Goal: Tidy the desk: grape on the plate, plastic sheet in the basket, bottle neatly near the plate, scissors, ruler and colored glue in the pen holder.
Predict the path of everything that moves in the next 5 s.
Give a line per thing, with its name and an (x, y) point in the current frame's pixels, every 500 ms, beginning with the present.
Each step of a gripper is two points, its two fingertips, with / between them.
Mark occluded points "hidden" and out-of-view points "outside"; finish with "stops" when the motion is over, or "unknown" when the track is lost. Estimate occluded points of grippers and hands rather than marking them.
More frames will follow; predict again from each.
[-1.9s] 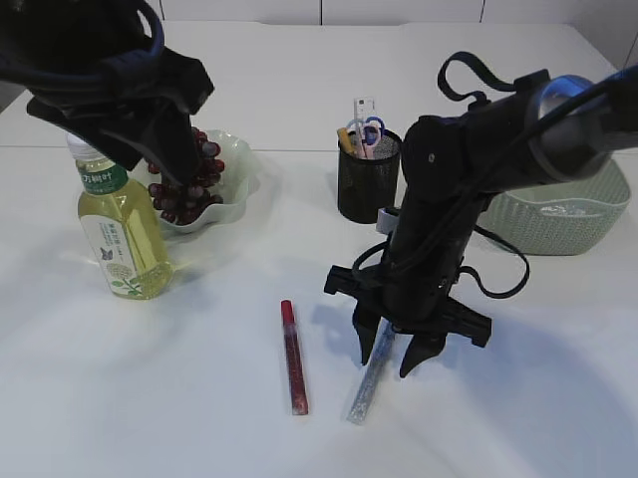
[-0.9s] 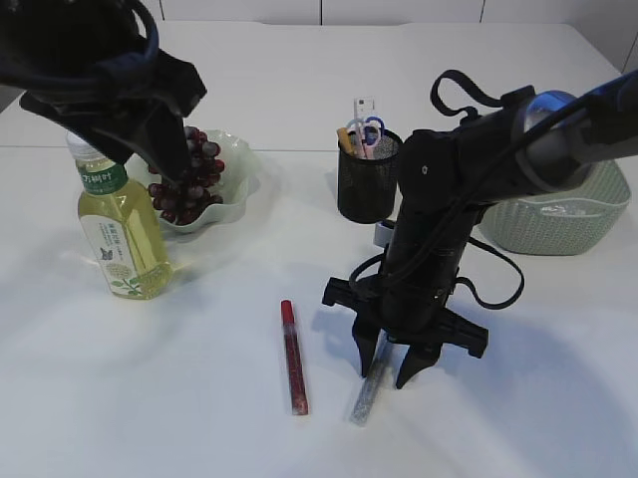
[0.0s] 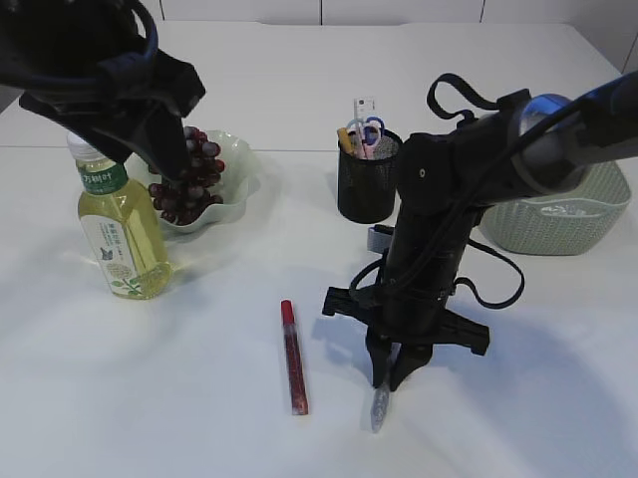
silver glitter glue pen: (386, 377) (378, 335) (394, 328) (392, 220) (390, 112) (391, 50) (389, 55) (379, 72) (377, 84) (369, 161) (369, 166)
robot's left gripper: (134, 153)/(176, 166) (133, 152)/(176, 165) (137, 155)/(179, 167) (140, 157)/(182, 168) (140, 157)/(182, 168) (141, 157)/(182, 168) (141, 157)/(182, 168) (141, 157)/(182, 168) (144, 159)/(184, 169) (149, 162)/(190, 172) (162, 174)/(207, 173)
robot's right gripper: (380, 386)/(392, 389) (373, 346)/(382, 344) (389, 337)/(397, 334) (407, 271)/(415, 267) (381, 155)/(389, 150) (394, 57)/(402, 53) (378, 64)/(386, 62) (371, 85)/(378, 83) (370, 103)/(378, 101) (362, 129)/(388, 122) (366, 149)/(396, 147)

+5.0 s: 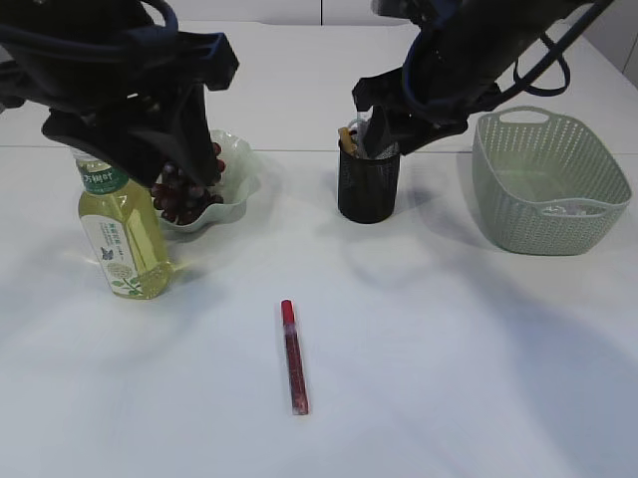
red glitter glue pen: (294, 357) (294, 357) (294, 357) (294, 357) (294, 357) (294, 357) (292, 358) (290, 358) (288, 358) (282, 363) (277, 369)
robot's left gripper: (162, 174)/(207, 173) (221, 256)/(266, 257) (233, 302)/(275, 304) (261, 327)/(300, 323) (280, 336)/(316, 329) (273, 346)/(308, 341) (274, 345)/(306, 341) (274, 355)/(302, 352) (285, 357)/(294, 356) (279, 358)/(283, 359) (271, 371)/(275, 373)
robot's right gripper: (366, 149)/(396, 147) (385, 179)/(418, 178) (500, 118)/(537, 119) (609, 101)/outside (586, 106)/(622, 117) (584, 109)/(619, 119) stops

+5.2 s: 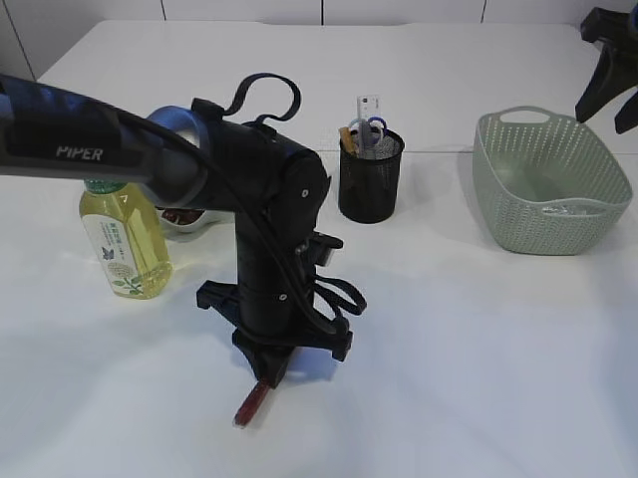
silver glitter glue pen: (369, 166) (369, 166) (369, 166) (369, 166) (369, 166) (369, 166) (369, 166) (369, 166) (376, 166) (383, 165) (383, 165)
red glitter glue pen: (275, 372) (305, 319) (334, 265) (354, 165) (374, 66) (369, 45) (374, 55) (371, 72) hidden hidden (366, 166)
robot's left gripper: (272, 373)/(276, 374) (295, 346)/(300, 348) (331, 268)/(335, 270) (349, 230)/(353, 231) (376, 90)/(380, 91) (372, 65)/(376, 65) (379, 67)/(383, 68) (375, 84)/(379, 85) (368, 96)/(384, 99) (365, 104)/(383, 108) (344, 67)/(381, 71)
robot's right gripper: (582, 112)/(617, 122) (582, 112)/(617, 122) (583, 112)/(618, 122) (583, 112)/(619, 122) (591, 115)/(627, 124) (607, 120)/outside (614, 122)/outside stops

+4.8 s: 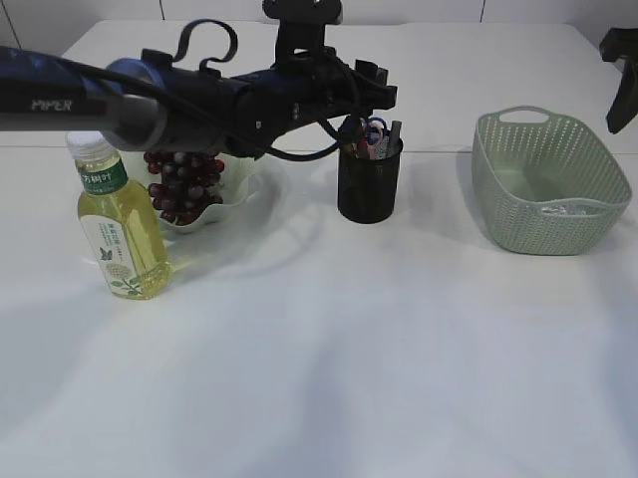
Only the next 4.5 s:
robot's left gripper: (353, 74)/(385, 78) (291, 39)/(334, 44) outside outside outside outside stops
robot's right gripper: (615, 122)/outside (603, 119)/outside (575, 110)/(609, 119) (597, 67)/(632, 75) (628, 46)/outside outside outside stops

